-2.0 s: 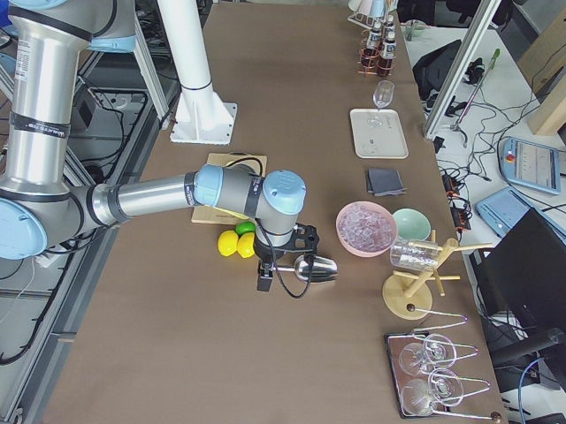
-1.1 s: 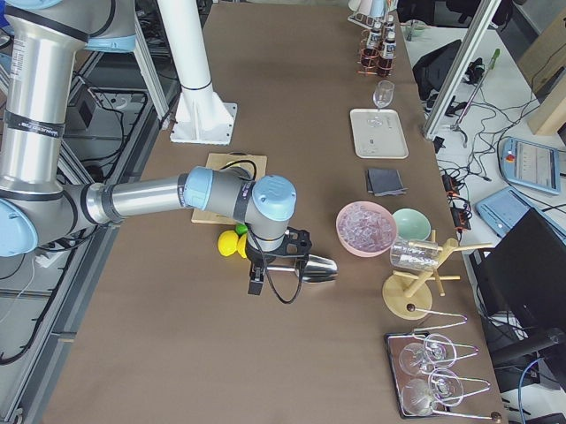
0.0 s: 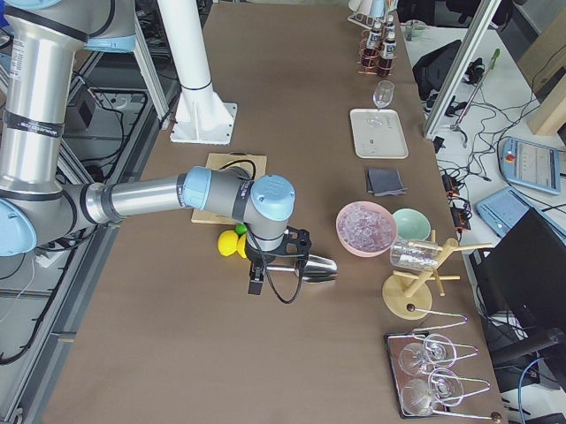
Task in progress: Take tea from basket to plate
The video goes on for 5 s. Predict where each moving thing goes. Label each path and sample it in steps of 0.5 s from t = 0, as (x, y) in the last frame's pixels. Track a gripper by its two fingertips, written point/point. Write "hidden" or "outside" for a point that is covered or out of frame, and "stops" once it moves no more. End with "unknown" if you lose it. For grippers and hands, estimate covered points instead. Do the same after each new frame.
tea bottle: (386, 55) (386, 55) (386, 55) (386, 55) (386, 55) (386, 55) (386, 55) (386, 55) (387, 53) (386, 50) (376, 45)
copper wire basket: (376, 51) (376, 51) (376, 51) (376, 51) (376, 51) (376, 51) (376, 51) (376, 51) (375, 49) (373, 46) (364, 40)
robot's left gripper: outside outside outside/(372, 1) outside outside/(374, 1) (394, 1)/(375, 3) (395, 6)/(376, 7) (394, 7)/(377, 8) (390, 7)/(382, 8) (391, 0)/(387, 1) outside

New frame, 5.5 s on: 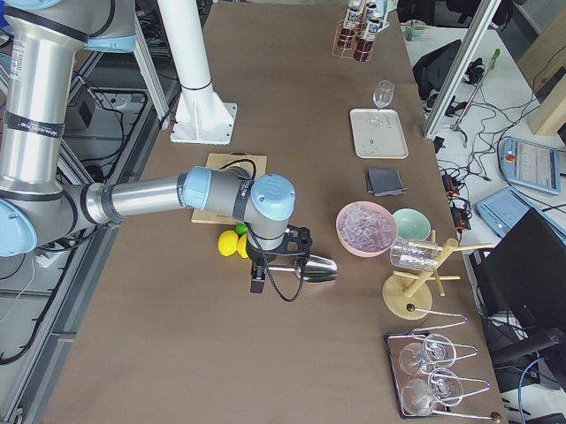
tea bottle: (366, 40) (354, 33) (341, 49) (327, 77) (319, 90) (317, 97) (315, 102) (310, 106) (305, 111) (304, 114) (302, 117)
copper wire basket: (355, 34) (341, 28) (328, 43) (314, 69) (306, 82) (304, 89) (301, 94) (297, 98) (293, 102) (291, 105) (289, 108)
robot's left gripper: outside outside outside (322, 22)/(317, 22) (316, 33)/(310, 33) (312, 40)/(306, 40) (308, 47)/(302, 47) (305, 49)/(300, 50) (299, 56)/(294, 56) (296, 61)/(291, 61) (296, 62)/(290, 62)
robot's right gripper: (259, 257)/(256, 288) (259, 256)/(256, 288) (259, 255)/(256, 287) (259, 255)/(256, 287) (259, 255)/(256, 287) (262, 254)/(260, 286) (264, 257)/(259, 289) (275, 256)/(274, 287) (279, 247)/(277, 278) (288, 233)/(284, 263) (300, 212)/(294, 239)

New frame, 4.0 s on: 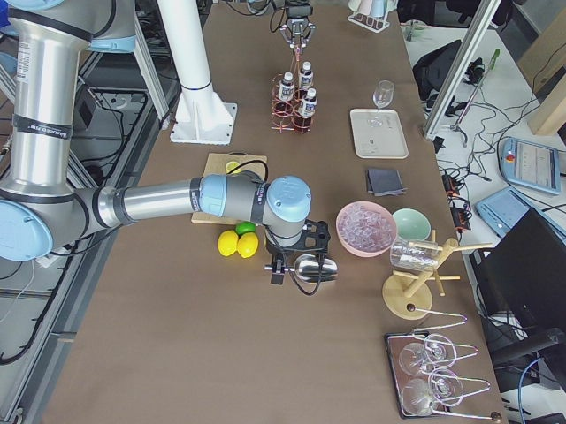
copper wire basket: (293, 102) (291, 105) (289, 108) (286, 110) (286, 111) (286, 112) (286, 113) (285, 112) (286, 112) stops
robot's right gripper: (280, 246)/(277, 277) (289, 232)/(285, 261) (301, 210)/(295, 237) (321, 163)/(312, 185) (323, 118)/(311, 133) (321, 99)/(309, 111) (311, 97)/(302, 108) (307, 99)/(299, 107) (305, 100)/(301, 104) (307, 94)/(303, 99) (314, 79)/(309, 84)

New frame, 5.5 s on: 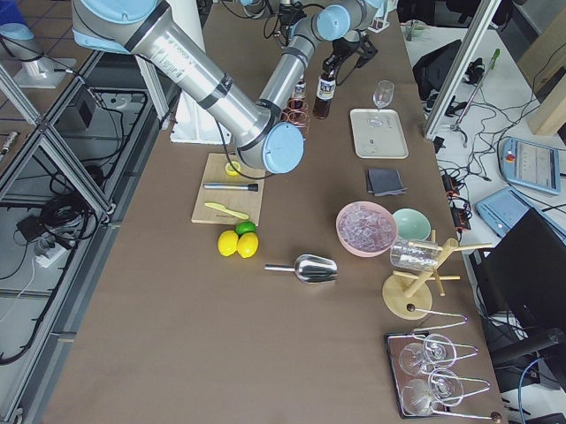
tea bottle: (325, 95) (344, 107) (364, 119) (383, 130) stops
copper wire basket: (288, 110) (299, 94) (310, 78) (321, 63) (330, 46) (345, 38) (361, 34) (369, 35) (373, 38) (374, 42) (375, 46)
robot's left gripper: (293, 62)/(288, 62) (295, 56)/(290, 56) (307, 41)/(301, 42) (330, 14)/(324, 15) outside outside outside outside outside stops
robot's right gripper: (331, 72)/(326, 77) (364, 89)/(359, 93) (383, 107)/(379, 113) (388, 108)/(385, 114) (384, 105)/(382, 111) (382, 105)/(379, 112) (384, 95)/(378, 110) (367, 84)/(361, 99) (346, 103)/(342, 119) (317, 152)/(318, 171) (291, 205)/(291, 229)

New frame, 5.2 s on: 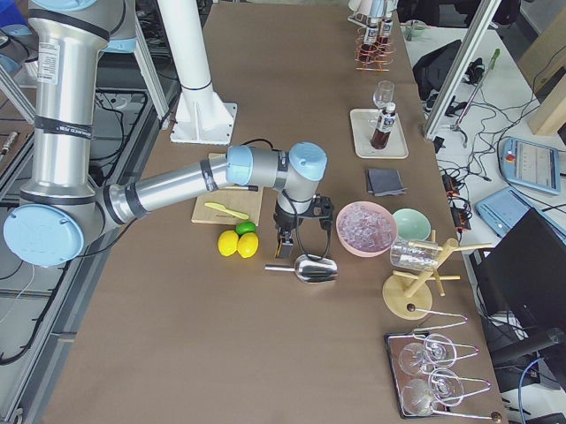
robot's left gripper: (386, 1)/(381, 2) (386, 2)/(381, 4) (386, 2)/(382, 4) (390, 1)/(380, 4) outside/(378, 1) outside outside outside/(335, 4) (325, 5)/(325, 9) (316, 2)/(318, 8) outside/(315, 2)
robot's right gripper: (279, 229)/(279, 256) (275, 261)/(277, 292) (283, 260)/(287, 292) (288, 258)/(293, 289) (289, 258)/(294, 289) (293, 257)/(299, 288) (289, 255)/(292, 287) (283, 254)/(284, 287) (286, 255)/(288, 288) (291, 255)/(293, 287) (293, 254)/(294, 285)

